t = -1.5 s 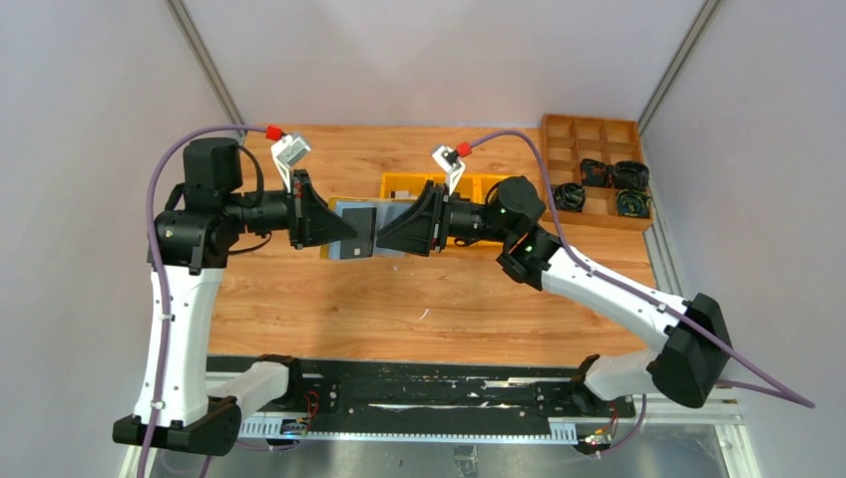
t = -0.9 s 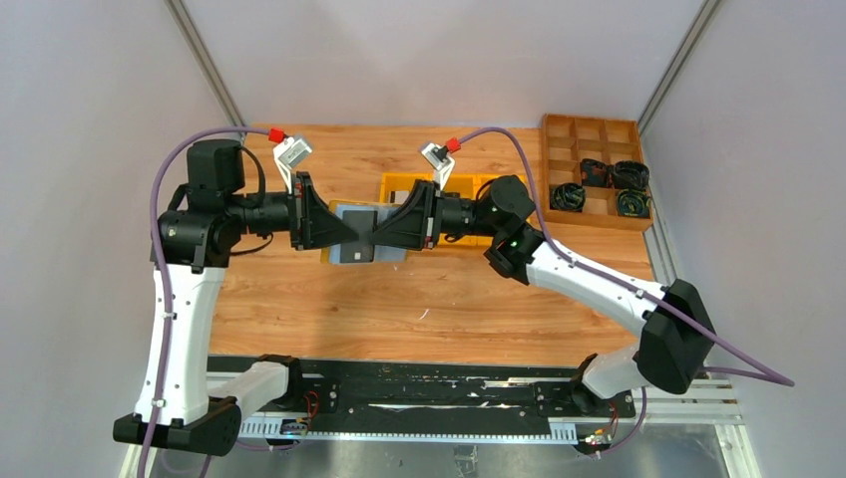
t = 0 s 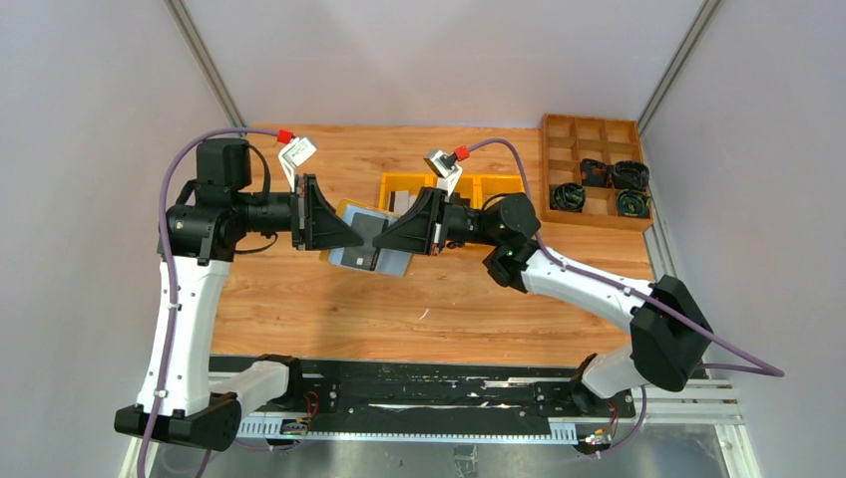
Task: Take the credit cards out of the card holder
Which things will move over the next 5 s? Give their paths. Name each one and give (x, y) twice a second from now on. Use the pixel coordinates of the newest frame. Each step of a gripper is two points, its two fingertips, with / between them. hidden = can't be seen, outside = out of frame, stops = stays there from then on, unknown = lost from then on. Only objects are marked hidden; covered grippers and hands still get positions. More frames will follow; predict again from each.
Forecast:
yellow card holder with blue-grey sleeves: (369, 240) (367, 229) (365, 218) (364, 206) (364, 207) (364, 210) (365, 213) (366, 216) (366, 219) stops
black credit card: (364, 242) (392, 228) (421, 214) (450, 200) (453, 191) (453, 193) (453, 194) (453, 196) stops
robot's left gripper: (363, 239)/(363, 240) (362, 238)/(362, 238) (361, 228)/(361, 229) (353, 208)/(354, 209) (352, 211)/(353, 212) (355, 216)/(356, 217) (356, 213)/(356, 215) (356, 222)/(356, 224) (356, 229)/(356, 231) (354, 232)/(354, 233) (346, 222)/(347, 223)
robot's right gripper: (374, 242)/(374, 241) (377, 243)/(377, 243) (395, 234)/(395, 234) (459, 203)/(459, 203) (463, 192)/(463, 192) (447, 202)/(449, 202) (436, 172)/(454, 168) (416, 243)/(414, 228) (418, 256)/(417, 245) (412, 257)/(412, 252) (394, 271)/(394, 271)

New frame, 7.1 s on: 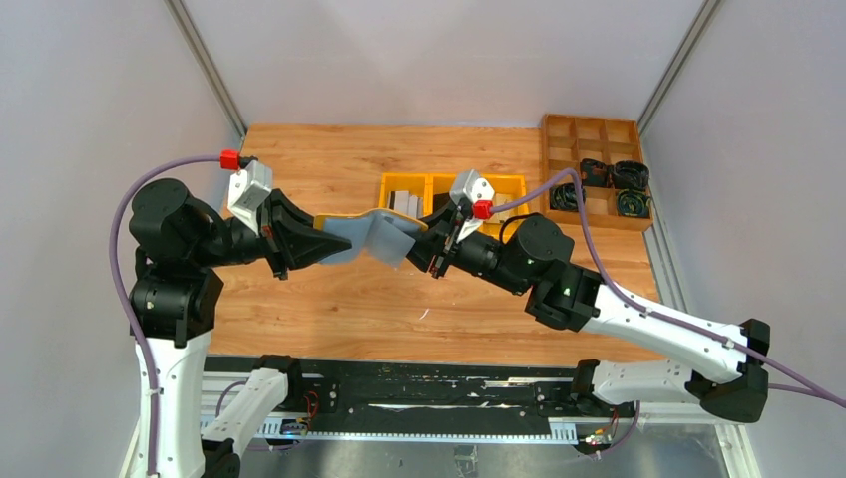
yellow card holder with blue-grey sleeves: (370, 238) (340, 236) (310, 234) (316, 235) (324, 235) (331, 234) (338, 234) (343, 233) (346, 230) (349, 228) (352, 226)
robot's left gripper: (352, 241)/(352, 242) (342, 216)/(357, 259) (322, 216)/(350, 254) (321, 216)/(343, 247) (341, 233)/(342, 234) (341, 229)/(341, 231) (343, 231)/(344, 233) stops
robot's right gripper: (385, 230)/(388, 224) (357, 222)/(357, 222) (325, 226)/(325, 226) (364, 229)/(364, 228) (362, 236)/(365, 231) (385, 253)/(393, 237) (383, 253)/(389, 237) (371, 264)/(381, 232) (362, 265)/(372, 233) (387, 260)/(392, 233) (376, 257)/(384, 229)

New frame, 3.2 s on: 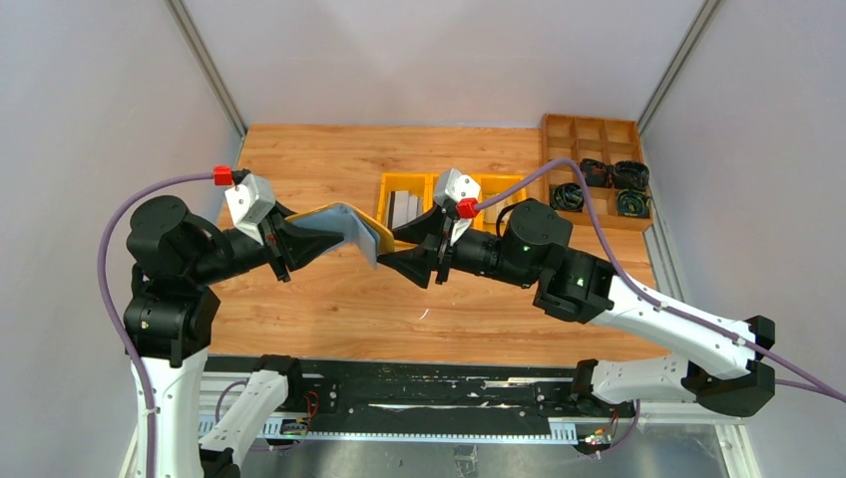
yellow card holder with blue-grey sleeves: (341, 234) (344, 231) (347, 229) (350, 227) (353, 225) (356, 222) (359, 220) (362, 218) stops
robot's left gripper: (343, 232)/(344, 234) (344, 234)/(345, 235) (345, 237)/(345, 239) (345, 238)/(345, 240) (345, 237)/(345, 239) (345, 235)/(346, 237) (346, 232)/(346, 233) (347, 235)/(352, 264) (348, 240)/(349, 243) (348, 237)/(349, 243) (344, 225)/(344, 226)
robot's right gripper: (378, 255)/(386, 234) (361, 256)/(372, 226) (383, 267)/(389, 235) (382, 258)/(388, 232) (370, 255)/(379, 223) (342, 237)/(360, 206) (350, 221)/(354, 215) (375, 207)/(375, 207) (376, 207)/(376, 206) (375, 211)/(375, 211) (373, 237)/(386, 210)

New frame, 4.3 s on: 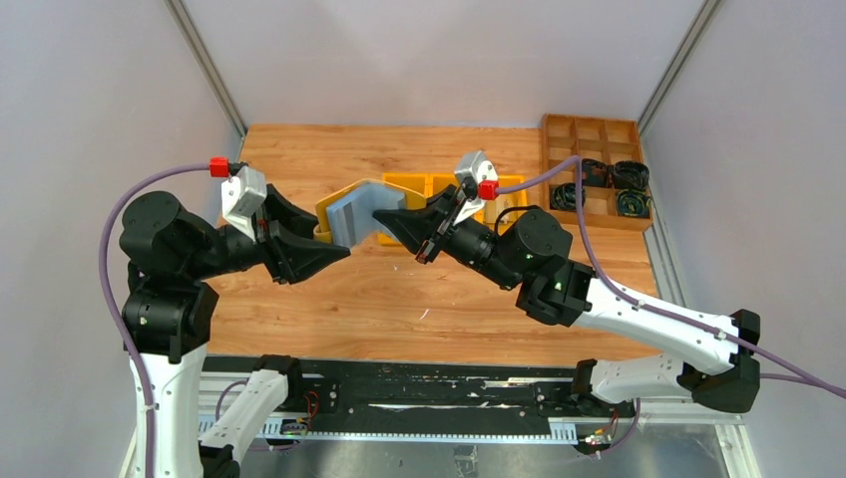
robot's left gripper: (346, 229)/(351, 248) (346, 232)/(347, 233) (342, 221)/(343, 221) (341, 222)/(342, 222) (343, 229)/(344, 230) (342, 227)/(342, 227) (344, 233)/(344, 233) (346, 238)/(346, 239) (347, 242)/(347, 242) (348, 243)/(348, 247) (340, 227)/(345, 240)
robot's right gripper: (376, 210)/(376, 210) (379, 217)/(379, 216) (373, 247)/(389, 210) (360, 230)/(390, 200) (403, 216)/(436, 190) (368, 244)/(395, 205) (340, 237)/(368, 198) (368, 214)/(385, 194) (377, 206)/(377, 206) (376, 210)/(376, 210) (373, 219)/(373, 219)

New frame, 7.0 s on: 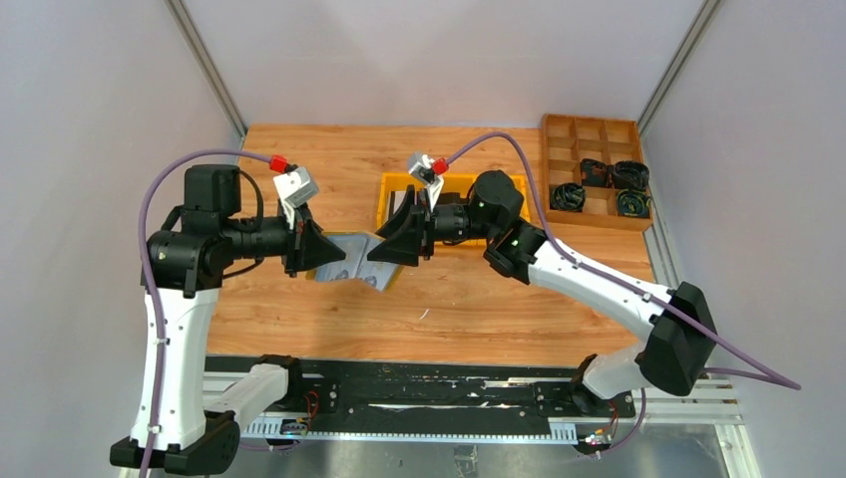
yellow card holder with blue-grey sleeves: (354, 260) (366, 271) (374, 260) (372, 251) (371, 227) (373, 214) (376, 220) (377, 228) (378, 225) (375, 217) (357, 212)
silver credit card: (340, 257) (348, 271) (355, 257) (353, 246) (352, 226) (356, 216) (362, 223) (366, 229) (372, 229) (389, 221) (421, 194)
robot's left gripper: (346, 254)/(346, 254) (351, 253)/(359, 272) (349, 258)/(356, 275) (353, 257)/(353, 259) (352, 230)/(353, 231) (360, 223)/(361, 224) (363, 230)/(364, 230) (365, 236)/(366, 241) (364, 232)/(364, 232) (360, 225)/(360, 225) (342, 216)/(343, 216)
robot's right gripper: (368, 254)/(368, 241) (374, 254)/(374, 254) (381, 244)/(381, 244) (380, 247)/(380, 242) (418, 213)/(423, 199) (379, 233)/(381, 227) (374, 227)/(372, 225) (374, 229)/(374, 229) (385, 236)/(383, 234) (397, 227)/(397, 227) (437, 196)/(437, 196)

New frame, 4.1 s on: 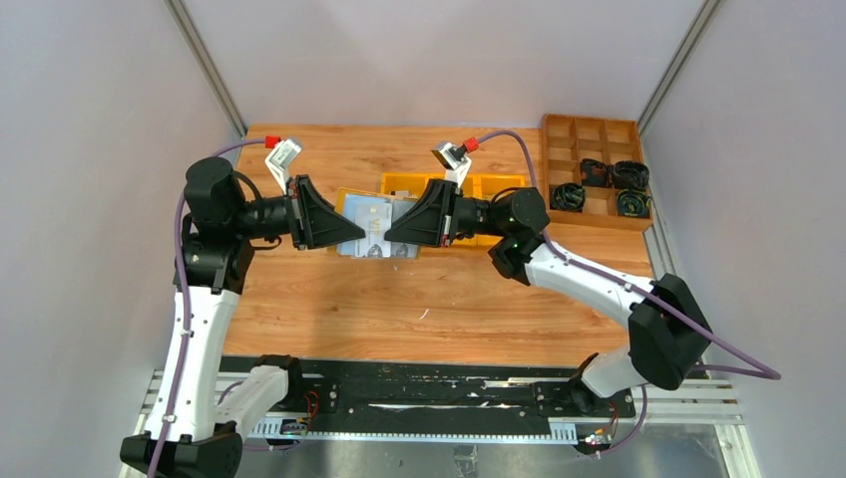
yellow card holder with blue-grey sleeves: (378, 224) (374, 217) (355, 211) (360, 219) (363, 221) (362, 210) (360, 187) (362, 190) (367, 228) (355, 274) (356, 259)
silver credit card: (373, 228) (391, 221) (425, 191) (414, 203) (406, 213) stops
robot's left gripper: (364, 231)/(364, 232) (359, 223)/(359, 223) (342, 217)/(342, 217) (345, 228)/(345, 229) (347, 231)/(347, 231) (345, 222)/(345, 222) (345, 196)/(345, 196) (348, 197)/(348, 197) (334, 196)/(354, 226) (353, 233)/(363, 264) (365, 263)/(365, 263)
robot's right gripper: (384, 235)/(383, 234) (399, 226)/(399, 226) (436, 195)/(436, 195) (404, 202)/(404, 202) (391, 204)/(396, 205) (393, 187)/(414, 185) (413, 225)/(417, 209) (388, 209)/(388, 199) (390, 220)/(390, 220) (383, 275)/(383, 275) (376, 282)/(377, 271)

